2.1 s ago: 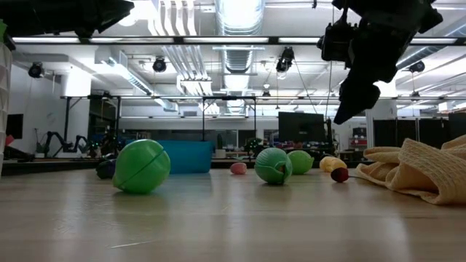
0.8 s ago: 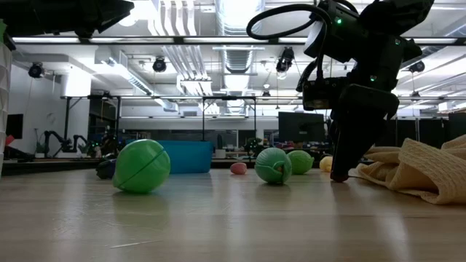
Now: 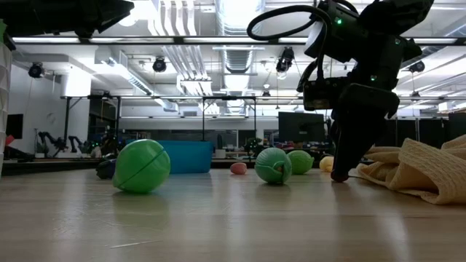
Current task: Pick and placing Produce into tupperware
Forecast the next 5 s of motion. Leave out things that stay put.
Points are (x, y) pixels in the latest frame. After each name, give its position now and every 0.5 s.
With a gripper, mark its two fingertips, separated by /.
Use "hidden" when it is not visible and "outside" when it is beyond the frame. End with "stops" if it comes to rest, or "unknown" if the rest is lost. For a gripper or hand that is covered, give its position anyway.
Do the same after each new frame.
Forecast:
dark red cherry: (339, 175) (339, 175) (339, 175) (339, 175) (333, 172) (313, 153) (289, 120) (282, 111) (269, 101) (255, 88) (249, 77)
robot's left gripper: (132, 1)/outside (132, 1)/outside (132, 1)/outside (132, 1)/outside (132, 1)/outside (132, 1)/outside (142, 17)/(143, 9) (148, 18)/(149, 11) (152, 21)/(154, 14) stops
robot's right gripper: (339, 180)/(336, 182) (340, 180)/(337, 182) (343, 181)/(338, 183) (343, 183)/(341, 183) (339, 182)/(339, 182) (300, 153)/(300, 153) (283, 125)/(283, 126) (280, 118)/(280, 119) (263, 104)/(263, 104) (248, 88)/(249, 88) (244, 80)/(244, 80)

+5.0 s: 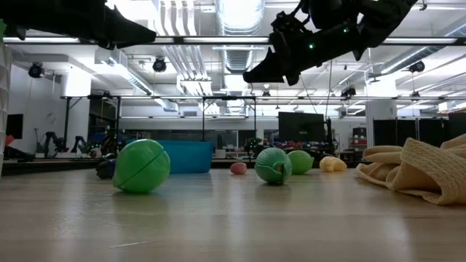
dark red cherry: (249, 77) (229, 81) (203, 90) (189, 106) (188, 123) (191, 140) hidden hidden hidden hidden hidden
robot's right gripper: (244, 80)/(244, 80) (229, 80)/(230, 80) (201, 93)/(202, 93) (186, 107)/(186, 108) (183, 127)/(184, 127) (189, 142)/(190, 142) (192, 143)/(192, 143) (192, 143)/(192, 143) (191, 143)/(193, 143) (189, 142)/(195, 143) (191, 58)/(193, 64)

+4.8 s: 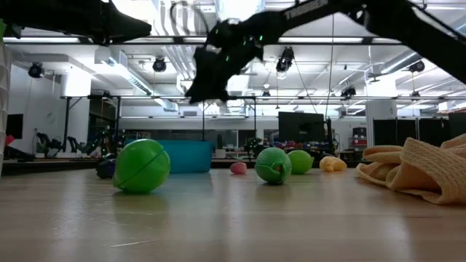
robot's right gripper: (186, 97)/(189, 101) (220, 9)/(219, 15) (273, 21)/(271, 27) (300, 92)/(301, 93) (294, 87)/(295, 89) (292, 82)/(296, 91) (277, 92)/(279, 103) (242, 134)/(247, 138) (237, 167)/(242, 168) (235, 172)/(239, 172) (238, 174)/(240, 173)

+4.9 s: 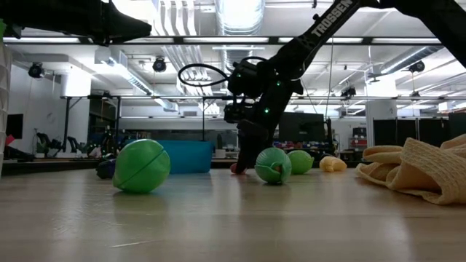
pink toy strawberry: (238, 168) (227, 146) (215, 124) (204, 102) (200, 116) (196, 130) hidden hidden hidden hidden hidden
robot's right gripper: (237, 174)/(240, 173) (238, 172)/(239, 172) (213, 122)/(213, 122) (203, 105)/(203, 106) (197, 121)/(198, 122) (195, 135)/(196, 135) (194, 133)/(198, 135) (196, 127)/(199, 129) (217, 58)/(217, 73) (289, 22)/(287, 33) (298, 87)/(301, 89)

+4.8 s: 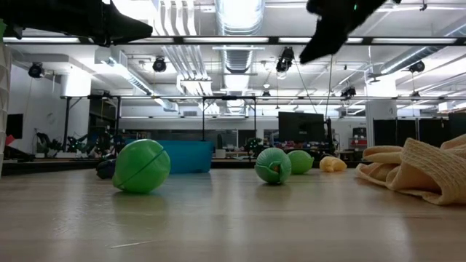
robot's right gripper: (299, 60)/(300, 64) (300, 111)/(306, 111) (308, 139)/(321, 140) (312, 142)/(323, 143) (339, 144)/(334, 142) (335, 142)/(329, 139) (335, 151)/(324, 148) (332, 160)/(321, 155) (337, 169)/(325, 163) (338, 171)/(330, 167) (335, 170)/(331, 167)

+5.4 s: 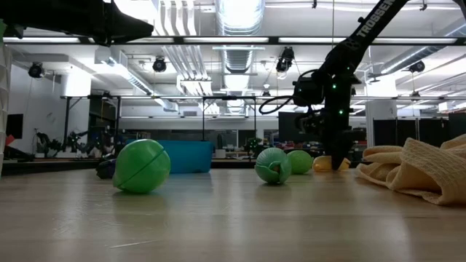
yellow toy corn: (331, 164) (317, 140) (304, 115) (293, 89) (284, 68) (266, 65) (232, 76) (194, 86) (192, 99) (190, 112) (189, 119)
robot's right gripper: (334, 170)/(330, 167) (324, 153)/(322, 151) (294, 105)/(293, 107) (283, 70)/(279, 76) (281, 74)/(277, 79) (263, 70)/(260, 74) (227, 79)/(225, 83) (193, 90)/(192, 95) (186, 114)/(187, 120) (188, 123)/(190, 128) (190, 128)/(194, 135)

